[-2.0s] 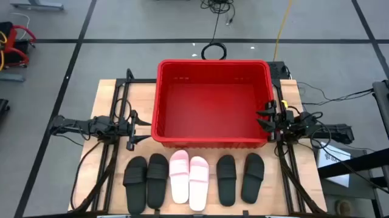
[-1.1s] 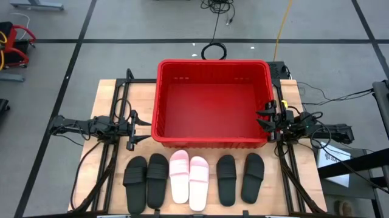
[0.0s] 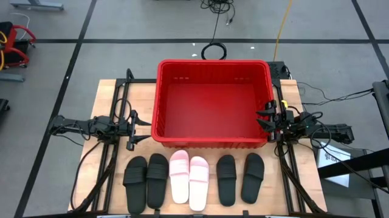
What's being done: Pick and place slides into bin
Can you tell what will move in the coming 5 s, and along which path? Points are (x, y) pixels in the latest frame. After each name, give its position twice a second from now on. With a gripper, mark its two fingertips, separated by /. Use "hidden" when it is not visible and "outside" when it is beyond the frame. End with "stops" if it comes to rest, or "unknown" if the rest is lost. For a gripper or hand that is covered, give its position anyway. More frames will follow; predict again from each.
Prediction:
left gripper: (151, 124)/(151, 136) (151, 124)/(151, 135) (151, 123)/(151, 135) (151, 123)/(151, 134) (150, 120)/(150, 132) (147, 115)/(147, 126) (138, 108)/(139, 118) (130, 101)/(132, 110) (126, 98)/(127, 108) (128, 99)/(129, 109) (136, 97)/(136, 109)
right gripper: (256, 112)/(257, 119) (256, 112)/(257, 119) (256, 112)/(257, 119) (256, 112)/(257, 119) (256, 112)/(257, 119) (257, 111)/(258, 118) (261, 110)/(262, 117) (265, 108)/(265, 116) (271, 107)/(272, 114) (271, 108)/(272, 115) (267, 109)/(267, 117)

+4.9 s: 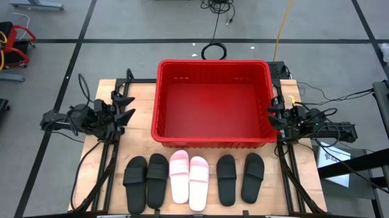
left gripper: (135, 97)/(136, 109) (141, 96)/(142, 108) (143, 96)/(144, 108) (142, 95)/(143, 108) (142, 95)/(142, 108) (142, 95)/(142, 108) (143, 96)/(143, 109) stops
right gripper: (267, 109)/(267, 117) (266, 108)/(267, 117) (262, 110)/(264, 120) (255, 115)/(259, 125) (248, 120)/(254, 130) (247, 138)/(253, 148) (251, 161)/(258, 174) (246, 171)/(251, 184) (249, 174)/(252, 187) stops

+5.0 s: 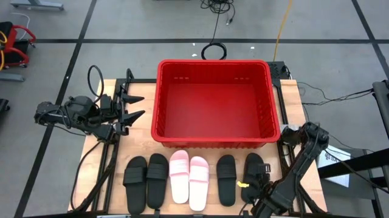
black slide sandal: (253, 178) (253, 178) (253, 176) (253, 175) (253, 173) (254, 177) (254, 180) (249, 178) (243, 176) (238, 162) (236, 128)
right gripper: (249, 177)/(254, 187) (249, 176)/(253, 184) (250, 175)/(253, 182) (250, 174)/(253, 179) (251, 173)/(253, 177) (251, 176)/(253, 179) (250, 177)/(252, 180) (244, 174)/(246, 177) (239, 168)/(240, 171) (236, 149)/(237, 152) (240, 116)/(240, 119)

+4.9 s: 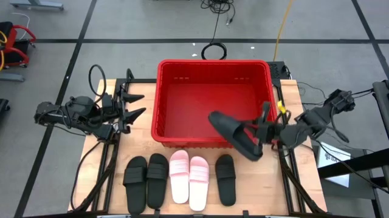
black slide sandal: (235, 135) (241, 102) (241, 88) (240, 90) (244, 96) (246, 97) (248, 96) (247, 97) (248, 97) (249, 100) (250, 102)
left gripper: (145, 96)/(146, 108) (136, 81)/(142, 91) (142, 66)/(148, 76) (140, 50)/(148, 58) (146, 47)/(151, 53) (147, 48)/(153, 55) stops
right gripper: (238, 122)/(238, 125) (246, 92)/(245, 95) (243, 81)/(242, 84) (240, 85)/(239, 88) (243, 91)/(242, 94) (245, 93)/(244, 96) (246, 93)/(246, 96) (246, 94)/(246, 97) (247, 94)/(247, 98) (248, 94)/(246, 100) (248, 93)/(245, 101)

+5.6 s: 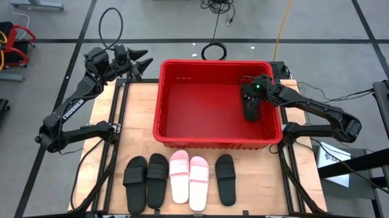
left gripper: (148, 51)/(153, 58) (150, 55)/(154, 62) (159, 69)/(161, 78) (159, 85)/(159, 97) (159, 100)/(159, 113) (161, 107)/(161, 120) (162, 109)/(162, 122) stops
right gripper: (247, 91)/(244, 101) (244, 89)/(241, 99) (237, 91)/(234, 101) (230, 106)/(229, 116) (226, 127)/(230, 136) (224, 142)/(230, 152) (223, 153)/(228, 163) (223, 163)/(226, 175) (223, 171)/(226, 182) (224, 175)/(227, 186) (225, 177)/(229, 187)

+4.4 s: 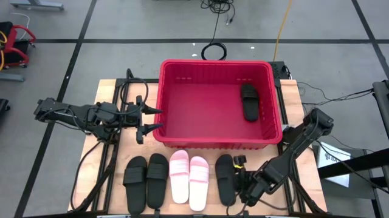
black slide sandal: (226, 180) (226, 180) (226, 179) (227, 179) (229, 180) (231, 182) (232, 180) (230, 171) (224, 139) (224, 109) (230, 96)
left gripper: (163, 111)/(163, 124) (163, 111)/(163, 124) (163, 111)/(163, 124) (163, 111)/(163, 124) (163, 111)/(163, 124) (163, 111)/(163, 124) (163, 111)/(163, 124) (163, 111)/(163, 124) (163, 111)/(163, 124) (160, 104)/(163, 117) (160, 88)/(165, 99)
right gripper: (224, 175)/(227, 186) (225, 177)/(229, 187) (226, 177)/(229, 185) (226, 177)/(229, 182) (227, 178)/(229, 182) (228, 180)/(230, 183) (229, 176)/(230, 179) (227, 162)/(228, 165) (224, 128)/(224, 131) (230, 98)/(230, 101) (237, 85)/(236, 88)

